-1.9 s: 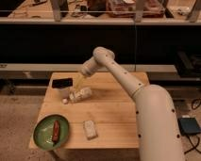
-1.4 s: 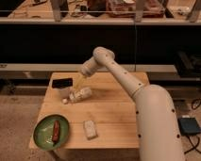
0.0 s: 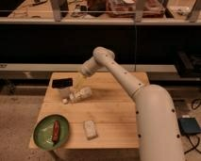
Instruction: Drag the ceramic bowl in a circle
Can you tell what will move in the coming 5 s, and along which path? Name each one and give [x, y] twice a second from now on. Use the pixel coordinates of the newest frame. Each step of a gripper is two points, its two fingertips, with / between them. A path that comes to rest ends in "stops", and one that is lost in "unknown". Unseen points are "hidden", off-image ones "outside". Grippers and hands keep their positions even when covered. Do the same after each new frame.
robot's right gripper: [75, 86]/[77, 71] [75, 86]/[74, 70] [75, 92]/[63, 76] [78, 94]/[61, 80] [76, 91]/[57, 79] [76, 98]/[52, 93] [74, 100]/[50, 99] [78, 110]/[57, 118] [78, 113]/[57, 120] [76, 120]/[56, 125] [74, 123]/[59, 127]

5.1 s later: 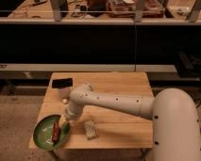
green ceramic bowl: [51, 132] [51, 132] [50, 133] [54, 131] [64, 139] [74, 134] [80, 121] [70, 115] [56, 123] [54, 138] [66, 138]
red chili pepper: [56, 132] [56, 132] [54, 133] [59, 131] [68, 139] [78, 134] [83, 122] [75, 118] [57, 124] [50, 140] [61, 140]
white sponge: [90, 130] [90, 130] [90, 130] [90, 130] [91, 130] [97, 126] [102, 119] [106, 117] stops
robot's right gripper: [74, 123]/[59, 127] [75, 123]/[60, 128] [71, 124]/[63, 126] [70, 124]/[68, 124] [82, 133]/[81, 133] [94, 130]/[93, 130] [97, 120]/[95, 120] [85, 115]/[84, 115] [70, 117]/[69, 117] [70, 129]/[68, 130] [84, 133]/[83, 133]

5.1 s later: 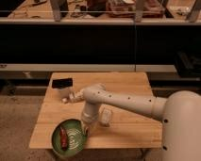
green ceramic bowl: [69, 138] [77, 128] [65, 121] [49, 129] [55, 140] [69, 135] [73, 127] [70, 116] [54, 121] [50, 131] [62, 138]
red chili pepper: [63, 138] [73, 128] [62, 119] [44, 130] [50, 142] [63, 136] [68, 126] [64, 115] [49, 120] [45, 131] [57, 139]
robot's right gripper: [86, 132]/[85, 133] [93, 124]/[92, 124] [81, 119]/[79, 119] [66, 123]/[64, 123] [71, 133]/[70, 133] [86, 130]/[85, 131] [89, 125]/[88, 124] [84, 117]/[83, 117] [70, 119]/[68, 119] [67, 125]/[65, 125] [80, 133]/[78, 134]

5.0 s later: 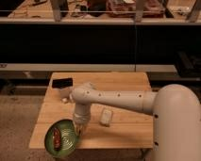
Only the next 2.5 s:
green ceramic bowl: [62, 138] [77, 131] [79, 124] [73, 113] [58, 121] [55, 131]
red chili pepper: [57, 139] [71, 131] [73, 123] [68, 113] [53, 120] [50, 131]
robot's right gripper: [80, 133]/[78, 134] [93, 130]/[92, 130] [94, 122]/[92, 122] [87, 114]/[86, 114] [73, 117]/[71, 117] [70, 125]/[69, 125]

